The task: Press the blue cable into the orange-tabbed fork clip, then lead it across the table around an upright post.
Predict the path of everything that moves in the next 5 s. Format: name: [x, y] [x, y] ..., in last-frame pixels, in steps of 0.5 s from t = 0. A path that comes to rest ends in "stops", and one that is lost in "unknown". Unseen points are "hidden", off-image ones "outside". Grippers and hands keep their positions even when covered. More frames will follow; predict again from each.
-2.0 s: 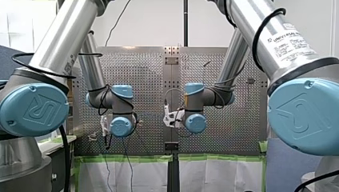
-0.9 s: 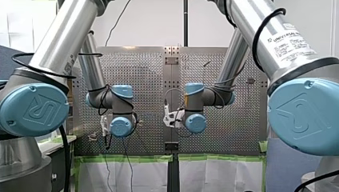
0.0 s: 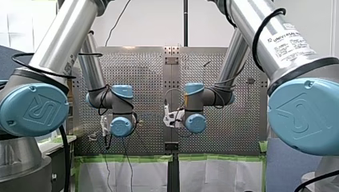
blue cable: [118, 165] [118, 165] [118, 165] [118, 165] [116, 167] [114, 168] [112, 169] stops
robot's left gripper: [133, 117] [133, 117] [133, 117] [133, 117] [133, 117] [133, 117] [123, 132] [122, 134] [119, 129] stops
robot's right gripper: [182, 113] [182, 113] [182, 113] [182, 113] [180, 120] [180, 129] [180, 129] [182, 130] [184, 122] [180, 125] [179, 135]

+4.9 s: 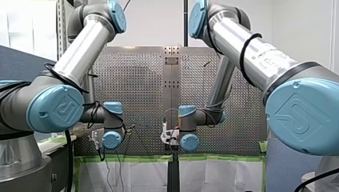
robot's left gripper: [121, 127] [119, 133] [123, 132] [121, 132] [121, 131] [121, 131] [121, 130] [121, 130] [121, 128] [120, 129] [119, 135]
robot's right gripper: [179, 132] [183, 145] [183, 147] [180, 143] [180, 141] [180, 140] [180, 139] [181, 137] [183, 131] stops

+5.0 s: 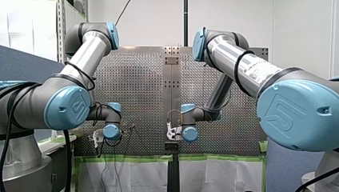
blue cable: [111, 167] [114, 167] [116, 166] [117, 165] stops
robot's left gripper: [119, 135] [121, 141] [124, 135] [125, 129] [127, 129] [128, 129] [127, 130] [127, 131] [127, 131] [135, 127] [142, 125]

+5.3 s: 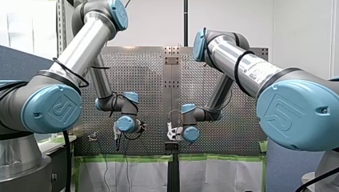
blue cable: [118, 163] [119, 163] [119, 163] [119, 163] [119, 163] [119, 162] [121, 160] [124, 154] [127, 148] [128, 142] [129, 136]
robot's left gripper: [142, 127] [141, 129] [141, 127] [140, 126] [140, 126] [139, 126] [144, 122] [147, 111] [149, 94] [150, 77] [153, 67]
robot's right gripper: [182, 131] [182, 131] [182, 131] [182, 131] [182, 132] [182, 131] [184, 119] [183, 106] [183, 91] [184, 72] [186, 60]

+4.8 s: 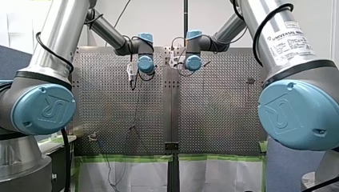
blue cable: [129, 138] [130, 133] [131, 132] [132, 130] [134, 129] [137, 128] [141, 126] [144, 126] [146, 126] stops
robot's left gripper: [151, 70] [155, 62] [159, 51] [164, 49] [171, 52] [178, 53] [183, 49] [186, 55] [189, 65] [188, 70] [189, 70]
robot's right gripper: [185, 62] [188, 58] [193, 53] [205, 47] [212, 48] [219, 48] [226, 49] [232, 51] [232, 61] [230, 73] [230, 81]

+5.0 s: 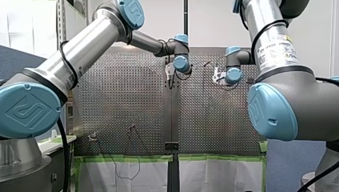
blue cable: [148, 126] [152, 124] [157, 121] [163, 117] [169, 114] [175, 111] [178, 109] [179, 110] [179, 113] stops
robot's left gripper: [189, 70] [191, 69] [192, 76] [192, 76] [192, 76] [192, 76] [191, 77] [191, 78] [191, 78] [194, 75] [199, 78]
robot's right gripper: [230, 81] [230, 89] [234, 107] [242, 120] [248, 131] [252, 141] [253, 151] stops

